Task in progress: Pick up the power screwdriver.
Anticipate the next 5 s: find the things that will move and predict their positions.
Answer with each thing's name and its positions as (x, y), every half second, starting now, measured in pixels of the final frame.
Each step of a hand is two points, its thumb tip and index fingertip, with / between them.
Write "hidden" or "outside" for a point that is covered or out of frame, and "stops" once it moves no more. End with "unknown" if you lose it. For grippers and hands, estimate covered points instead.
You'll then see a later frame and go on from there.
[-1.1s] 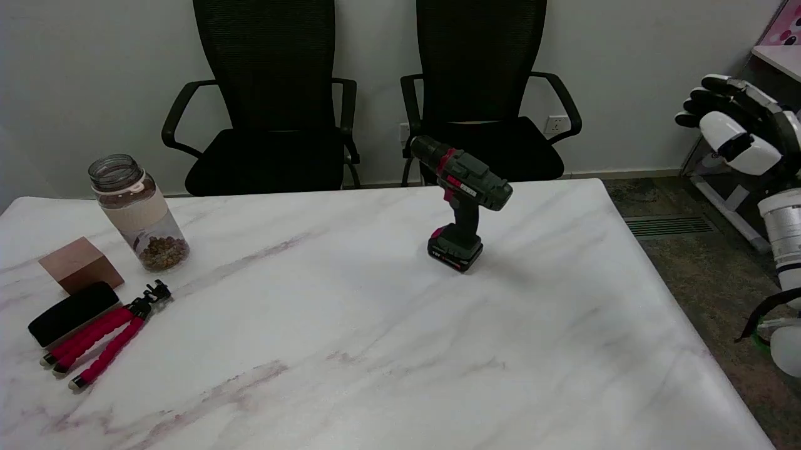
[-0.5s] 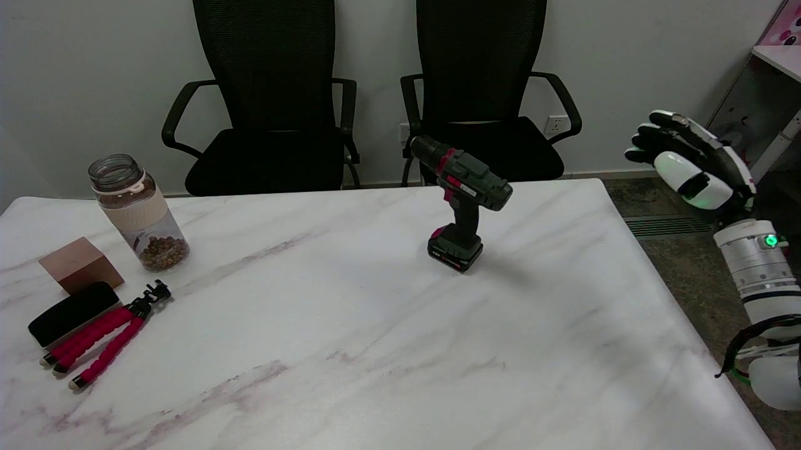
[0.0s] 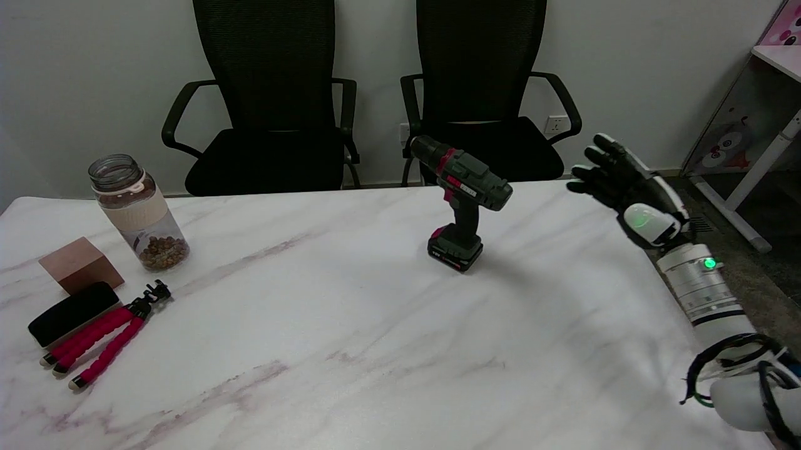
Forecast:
green and red power screwdriver: (462, 202) (462, 202) (462, 202) (462, 202) (462, 202) (462, 202) (463, 202) (464, 200) (469, 196) (459, 186) (442, 176)
five-fingered robot hand: (627, 214)/(596, 139) (564, 233)/(537, 162) (526, 231)/(503, 167) (498, 225)/(476, 166) (480, 226)/(457, 177) (462, 223)/(445, 185) (451, 214)/(442, 188) (441, 206)/(440, 189) (436, 198)/(442, 183) (439, 194)/(432, 175) (408, 180)/(414, 160)

